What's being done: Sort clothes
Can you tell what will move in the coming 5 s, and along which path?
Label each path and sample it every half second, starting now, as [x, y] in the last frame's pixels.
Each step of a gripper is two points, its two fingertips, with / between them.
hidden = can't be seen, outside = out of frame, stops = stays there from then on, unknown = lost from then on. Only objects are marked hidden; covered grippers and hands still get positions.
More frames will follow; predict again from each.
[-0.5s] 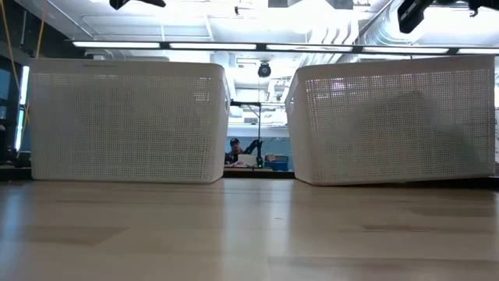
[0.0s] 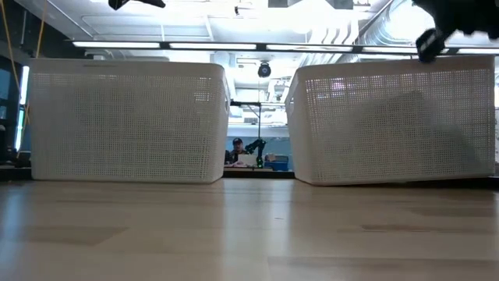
robot's left gripper: [165, 5]/outside [164, 6]/outside [164, 6]/outside outside outside outside [98, 19]/[98, 19] [112, 81]/[112, 81] [80, 43]/[80, 43] [66, 22]/[66, 22] [70, 22]/[69, 22]
robot's right gripper: outside [417, 44]/[417, 44] [400, 66]/[400, 66] [405, 65]/[405, 65] stops

